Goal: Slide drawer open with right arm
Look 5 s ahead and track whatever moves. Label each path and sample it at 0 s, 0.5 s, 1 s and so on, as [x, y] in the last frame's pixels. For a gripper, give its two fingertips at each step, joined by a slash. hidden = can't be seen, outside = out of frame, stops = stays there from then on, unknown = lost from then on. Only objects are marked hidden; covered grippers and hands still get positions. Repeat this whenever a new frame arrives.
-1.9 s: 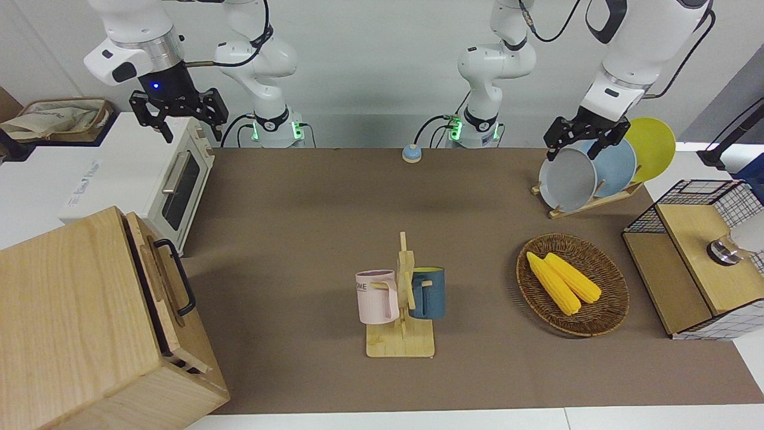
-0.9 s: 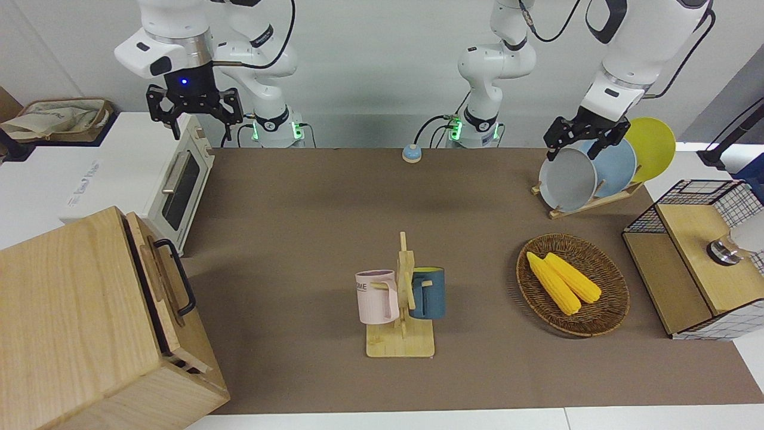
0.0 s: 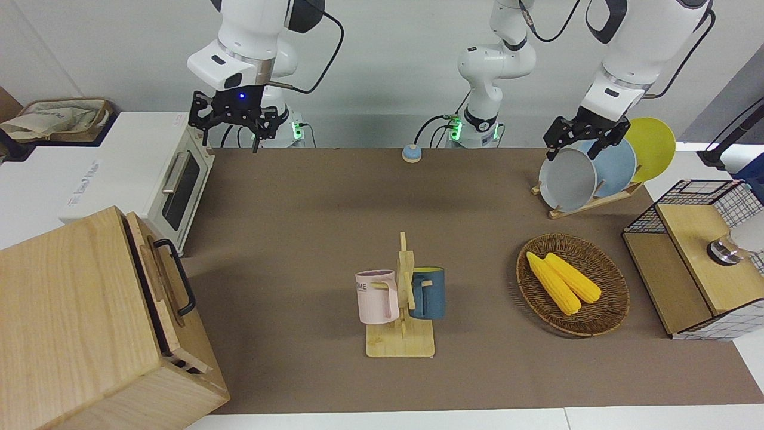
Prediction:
robot's right gripper: [207, 143]/[253, 149] [230, 156]/[270, 167] [237, 164]/[272, 177] [243, 171]/[272, 185] [247, 175]/[268, 193] [245, 180]/[263, 199] [244, 185]/[260, 205] [248, 194]/[261, 214] [248, 205]/[261, 222] [246, 210]/[259, 228] [235, 217]/[248, 235]

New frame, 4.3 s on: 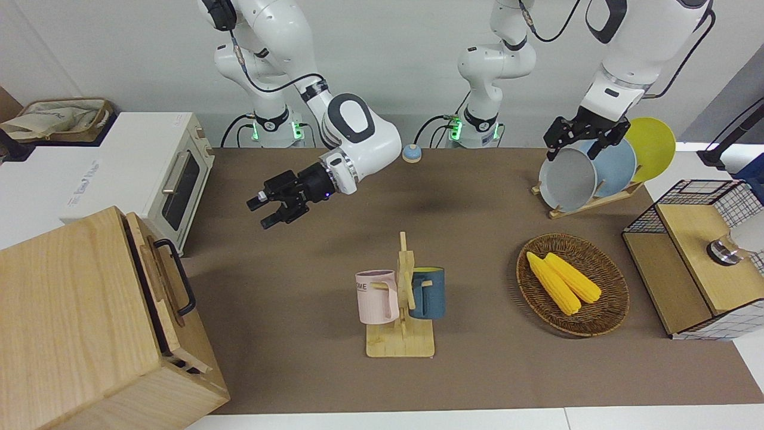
robot's right gripper: [250, 208]/[262, 225] [241, 213]/[253, 231] [222, 221]/[235, 239] [200, 230]/[217, 247] [186, 236]/[204, 252] [178, 244]/[197, 261] [159, 260]/[180, 277] [157, 263]/[179, 280] [161, 266]/[175, 278] [174, 270]/[179, 274] [174, 271]/[178, 275]

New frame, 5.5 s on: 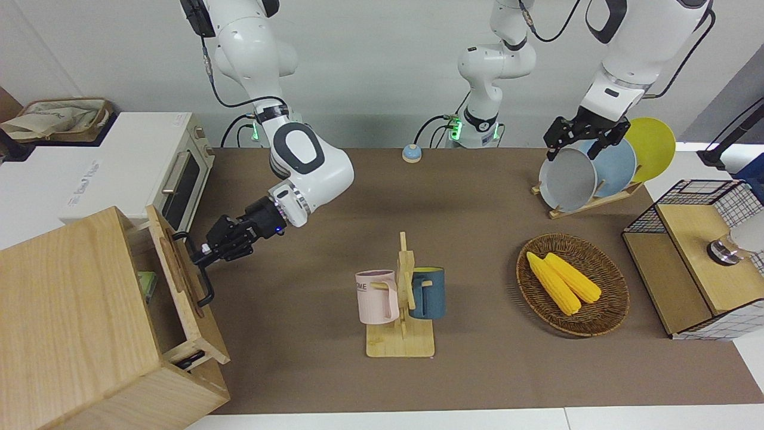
wooden drawer with black handle: [132, 309] [155, 298] [176, 288] [189, 282] [203, 275] [211, 271] [217, 268] stops
small green packet: [138, 290] [162, 279] [184, 269] [198, 263] [214, 255] [221, 251] [229, 247] stops
robot's right gripper: [194, 262]/[198, 266] [225, 248]/[228, 251] [243, 239]/[246, 243] [256, 234]/[260, 237] [273, 226]/[276, 230] [279, 223]/[282, 226] [286, 219]/[289, 222] [285, 219]/[289, 222] [285, 218]/[289, 223] [285, 204]/[300, 222] [290, 202]/[306, 220]

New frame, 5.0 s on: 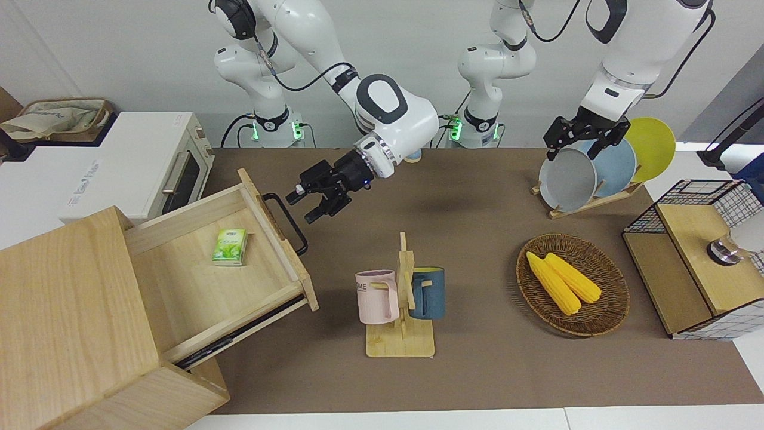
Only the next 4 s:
robot's right gripper: [290, 202]/[306, 220] [286, 188]/[311, 205] [268, 167]/[302, 183] [255, 154]/[297, 166] [234, 147]/[280, 153] [220, 146]/[266, 147] [203, 146]/[248, 147] [189, 145]/[233, 146] [198, 143]/[242, 143]

